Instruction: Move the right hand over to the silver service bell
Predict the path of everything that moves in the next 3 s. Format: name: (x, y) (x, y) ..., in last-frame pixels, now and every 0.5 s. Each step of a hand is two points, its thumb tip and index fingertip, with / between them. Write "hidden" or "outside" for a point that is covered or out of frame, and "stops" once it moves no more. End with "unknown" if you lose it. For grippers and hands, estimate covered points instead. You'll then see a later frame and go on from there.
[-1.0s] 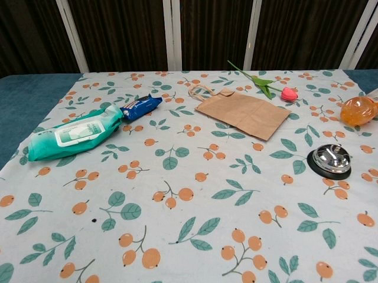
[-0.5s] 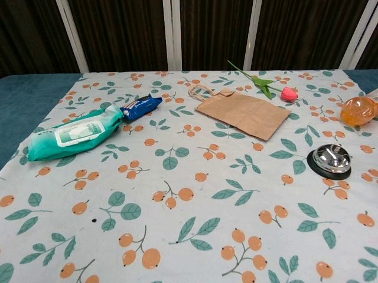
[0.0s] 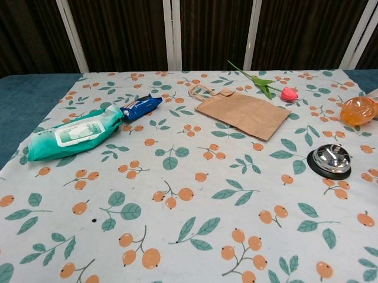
right robot hand: outside (377, 109)/(370, 77) (359, 125)/(324, 95) (333, 137)/(306, 110) (313, 150)/(288, 124) (315, 117)/(290, 87) outside

